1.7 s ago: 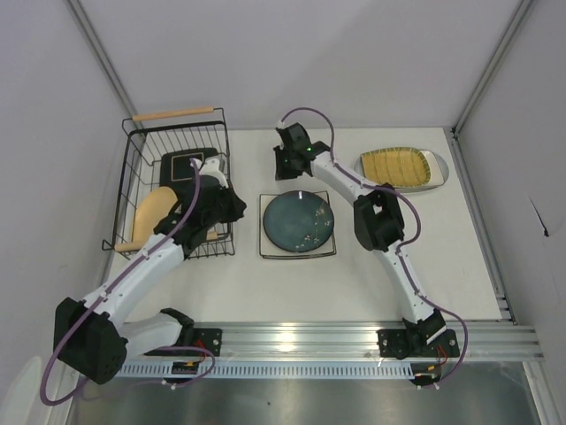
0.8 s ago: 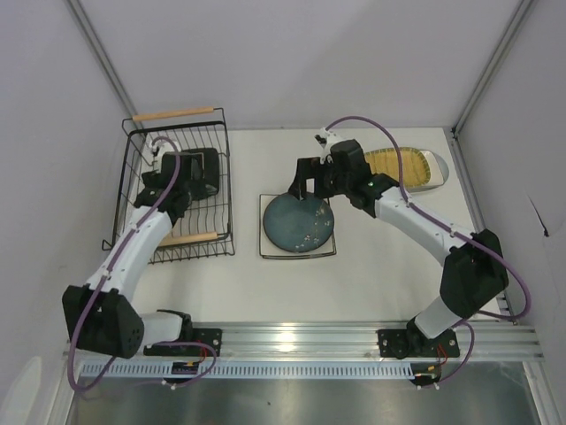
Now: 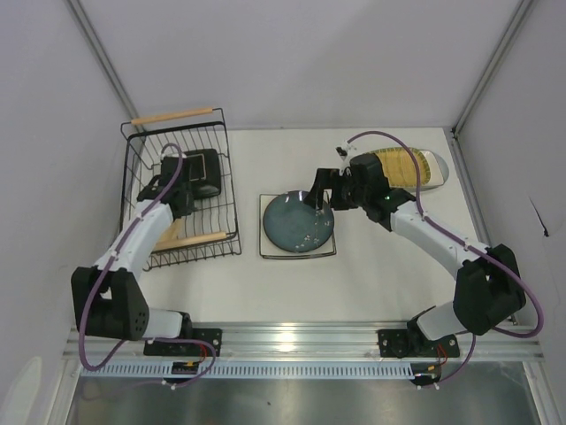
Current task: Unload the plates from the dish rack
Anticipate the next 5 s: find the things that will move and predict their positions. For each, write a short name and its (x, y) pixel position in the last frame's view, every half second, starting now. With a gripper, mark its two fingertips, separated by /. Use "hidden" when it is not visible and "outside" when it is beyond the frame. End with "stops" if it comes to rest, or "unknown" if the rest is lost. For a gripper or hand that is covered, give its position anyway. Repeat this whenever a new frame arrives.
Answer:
round tan plate: (165, 215) (186, 180) (262, 162) (299, 194) (301, 212) (300, 218) (300, 219) (300, 219) (300, 219) (300, 219) (306, 219)
robot's left gripper: (181, 210)/(181, 210) (186, 169)/(186, 169) (288, 161)/(288, 161) (326, 218)/(326, 218) (324, 225)/(326, 226) (310, 216)/(331, 232) (297, 202)/(328, 216) (228, 205)/(261, 206) (211, 206)/(243, 202) (204, 207)/(236, 202) (204, 207)/(235, 203)
robot's right gripper: (305, 200)/(330, 200) (308, 199)/(333, 199) (376, 181)/(400, 195) (397, 185)/(420, 203) (393, 189)/(415, 207) (393, 190)/(414, 208) (374, 199)/(394, 213) (342, 243)/(357, 251) (327, 244)/(338, 251) (326, 244)/(330, 247) (335, 239)/(339, 242)

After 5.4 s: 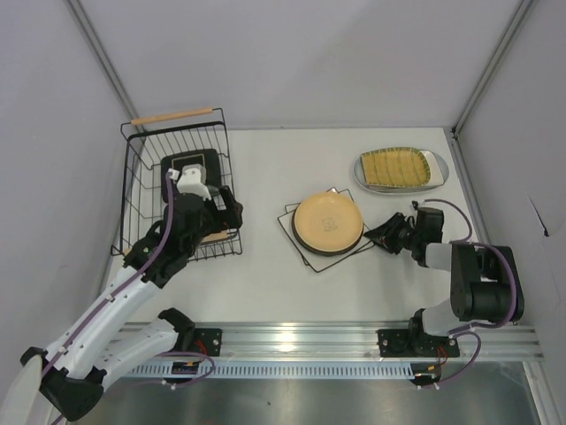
round tan plate: (328, 222) (359, 225) (387, 227) (401, 222) (404, 214) stops
round dark teal plate: (327, 225) (358, 228) (385, 230) (400, 225) (404, 217) stops
white square plate with black rim: (325, 229) (356, 233) (383, 234) (403, 233) (416, 230) stops
white square plate with black rim: (328, 226) (355, 228) (382, 228) (402, 228) (414, 227) stops
robot's left gripper: (208, 209)/(240, 205) (213, 209)/(244, 206) (215, 209)/(246, 206) (224, 208)/(254, 207) (236, 212)/(264, 213) (238, 212)/(266, 213) (237, 212)/(265, 214) (236, 213)/(264, 214) (244, 218)/(270, 222) (252, 228)/(274, 235) (253, 231)/(276, 236)
robot's right gripper: (366, 234)/(369, 238) (398, 234)/(400, 239) (421, 238)/(423, 243) (453, 249)/(454, 254) (457, 239)/(460, 267) (476, 240)/(476, 270) (439, 225)/(442, 231) (387, 240)/(387, 240) (375, 251)/(375, 251) (401, 269)/(401, 269) (396, 277)/(396, 277)

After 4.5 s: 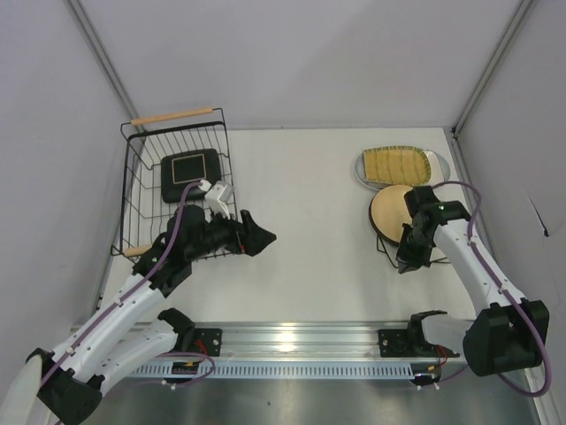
robot's left gripper: (252, 229)/(274, 235) (253, 230)/(276, 236) (255, 226)/(279, 230) (258, 221)/(282, 225) (263, 213)/(287, 215) (279, 205)/(301, 207) (277, 203)/(298, 207) (275, 206)/(296, 210) (273, 207)/(294, 210) (268, 208)/(290, 210) (259, 207)/(282, 208)
robot's right gripper: (401, 270)/(401, 270) (396, 278)/(396, 278) (396, 279)/(396, 279) (381, 257)/(381, 257) (391, 221)/(391, 221) (479, 228)/(479, 228) (474, 234)/(474, 234) (455, 245)/(455, 245) (472, 238)/(472, 238) (381, 175)/(381, 175) (354, 188)/(354, 188)

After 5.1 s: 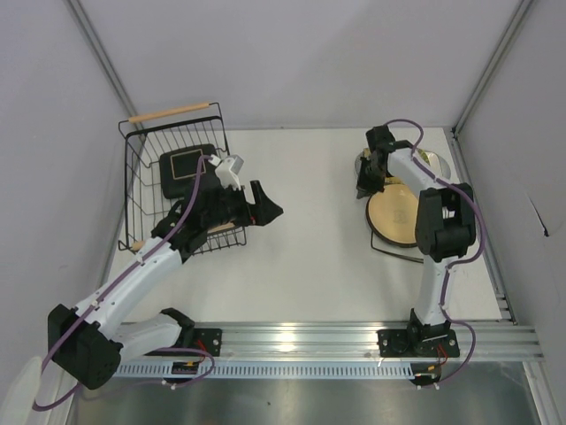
robot's left gripper: (258, 209)/(281, 209) (257, 208)/(280, 209) (234, 189)/(261, 186) (181, 152)/(198, 131) (182, 179)/(185, 152) (192, 195)/(194, 168) stops
robot's right gripper: (359, 197)/(359, 197) (369, 213)/(369, 213) (325, 191)/(331, 192) (316, 177)/(338, 176) (306, 199)/(327, 195) (307, 208)/(328, 205) (318, 206)/(338, 207) (319, 209)/(339, 210) stops

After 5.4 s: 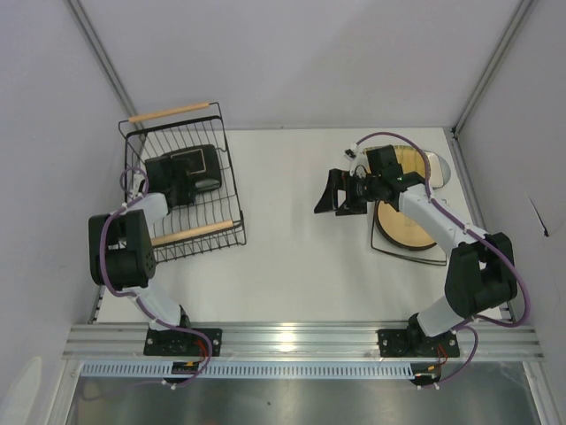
robot's left gripper: (195, 190)/(192, 163) (195, 189)/(191, 163) (190, 181)/(188, 163) (182, 165)/(179, 150) (186, 178)/(184, 160) (186, 188)/(186, 169) (188, 197)/(189, 179) (192, 195)/(192, 178) (192, 192)/(192, 175) (189, 186)/(189, 170) (185, 176)/(184, 162)

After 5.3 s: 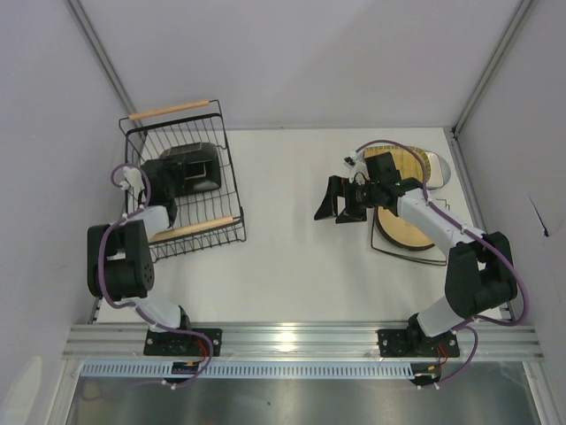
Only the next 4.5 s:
robot's left gripper: (182, 166)/(182, 156) (184, 161)/(183, 155) (189, 181)/(189, 155) (194, 206)/(196, 179) (194, 199)/(194, 174) (194, 192)/(193, 173) (192, 183)/(191, 165) (190, 177)/(189, 164) (183, 156)/(181, 144) (190, 161)/(189, 157)

